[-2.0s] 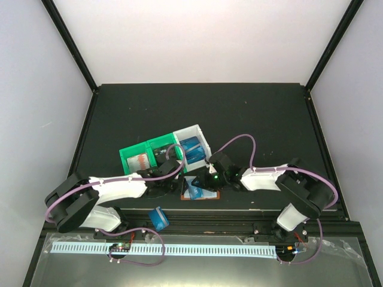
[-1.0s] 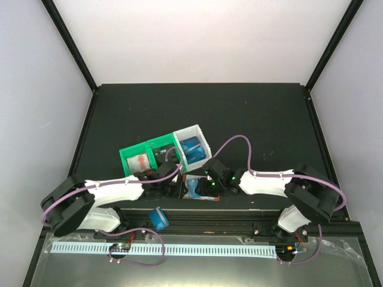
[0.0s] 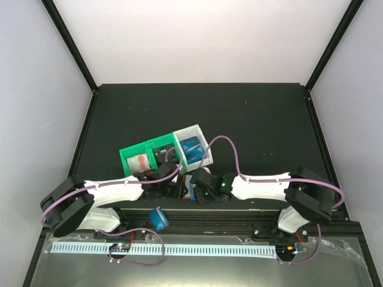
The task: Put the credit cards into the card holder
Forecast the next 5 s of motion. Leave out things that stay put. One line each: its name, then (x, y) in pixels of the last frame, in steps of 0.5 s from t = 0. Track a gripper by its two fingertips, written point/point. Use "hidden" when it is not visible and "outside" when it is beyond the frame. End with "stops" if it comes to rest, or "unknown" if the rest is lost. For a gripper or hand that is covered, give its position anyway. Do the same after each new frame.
blue credit card: (196, 191) (196, 191) hidden hidden hidden (196, 188) (192, 186) stops

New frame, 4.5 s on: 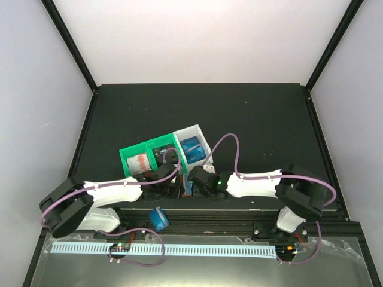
brown card holder: (199, 182) (199, 182) (199, 182) (199, 182) (199, 182) (201, 182) (204, 181) stops
blue credit card: (191, 184) (191, 183) (191, 183) (191, 183) (191, 183) (193, 182) (195, 181) (197, 181) (198, 181) (199, 181) (201, 179)
green and white card tray: (166, 154) (165, 153) (162, 148) (161, 145) stops
left gripper: (184, 190)/(184, 192) (183, 186)/(183, 189) (171, 172)/(171, 175) (175, 177)/(175, 180) (182, 187)/(182, 189) (189, 188)/(189, 190) (190, 186)/(190, 188) stops
right gripper: (192, 185)/(193, 188) (193, 185)/(193, 188) (193, 185)/(193, 187) (193, 184)/(193, 187) (194, 184)/(194, 186) (196, 184)/(197, 186) (199, 184)/(199, 186) (200, 184)/(200, 186) (199, 184)/(200, 186) (197, 185)/(198, 188) (201, 184)/(202, 186)

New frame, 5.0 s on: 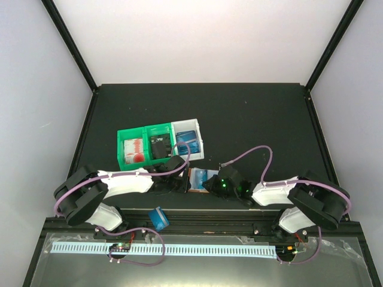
brown card holder: (206, 181) (206, 181) (206, 179) (205, 178) (204, 177) (203, 176) (202, 175) (202, 175) (202, 173) stops
blue credit card: (201, 179) (200, 179) (203, 179) (203, 178) (203, 177) (203, 176) (201, 176) (200, 174) (201, 172) (199, 171) (196, 170)
left gripper: (191, 185)/(191, 187) (190, 185)/(190, 187) (190, 184)/(190, 187) (189, 181)/(189, 184) (188, 179)/(188, 181) (187, 176)/(187, 179) (184, 168)/(184, 171) (183, 164)/(183, 167) (187, 171)/(187, 173) stops
right gripper: (202, 184)/(202, 186) (201, 183)/(201, 185) (203, 183)/(203, 185) (203, 182)/(204, 185) (204, 181)/(204, 184) (204, 181)/(204, 183) (202, 180)/(202, 182) (201, 178)/(202, 181) (201, 176)/(202, 179) (200, 175)/(200, 178) (197, 174)/(197, 176)

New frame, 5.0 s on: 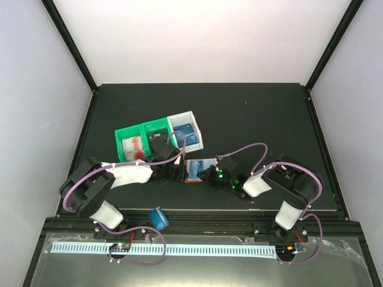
blue credit card with stripe: (159, 219) (159, 219) (159, 219) (159, 219) (159, 219) (159, 219) (159, 219) (159, 219) (158, 219) (156, 219) (167, 201)
left gripper: (188, 173)/(188, 176) (188, 173)/(188, 176) (189, 173)/(189, 176) (190, 172)/(190, 175) (187, 175)/(187, 178) (168, 160)/(168, 163) (157, 181)/(157, 184) (156, 180)/(156, 183) (156, 179)/(156, 182) (157, 178)/(157, 181) (162, 172)/(162, 175)
right gripper: (197, 174)/(197, 176) (197, 174)/(197, 176) (195, 173)/(196, 175) (199, 173)/(200, 175) (195, 169)/(195, 171) (174, 192)/(175, 195) (160, 211)/(163, 219) (160, 213)/(163, 220) (157, 214)/(159, 218) (156, 213)/(157, 215) (167, 195)/(168, 197)

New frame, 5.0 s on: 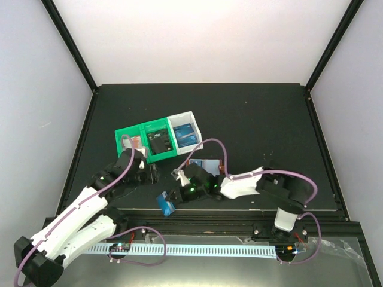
blue credit card with stripe: (166, 204) (185, 163) (199, 149) (193, 148) (192, 151) (193, 157) (194, 164) (196, 171) (196, 168) (198, 168) (199, 168)
left gripper: (160, 173)/(160, 176) (180, 162)/(180, 165) (191, 156)/(191, 159) (191, 153)/(191, 156) (190, 154)/(190, 157) (190, 159)/(190, 161) (192, 166)/(192, 168) (193, 172)/(193, 174) (196, 169)/(196, 171) (199, 169)/(199, 170) (200, 169)/(200, 170)
right gripper: (165, 198)/(166, 200) (188, 158)/(188, 160) (201, 146)/(201, 148) (196, 144)/(196, 146) (197, 147)/(197, 150) (203, 153)/(203, 156) (212, 160)/(212, 164) (220, 167)/(220, 172) (212, 167)/(212, 172) stops

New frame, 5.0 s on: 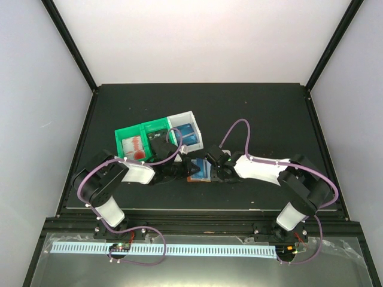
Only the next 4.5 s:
brown card holder: (206, 170) (206, 171) (205, 171) (204, 171) (203, 171) (203, 172) (202, 171) (201, 171) (197, 172) (191, 173)
left gripper: (200, 169)/(200, 170) (202, 168)/(202, 170) (202, 170)/(202, 171) (200, 170)/(200, 172) (199, 171)/(199, 173) (199, 172)/(199, 174) (200, 171)/(200, 173) (201, 169)/(201, 172) (199, 164)/(202, 172) (193, 164)/(196, 173)

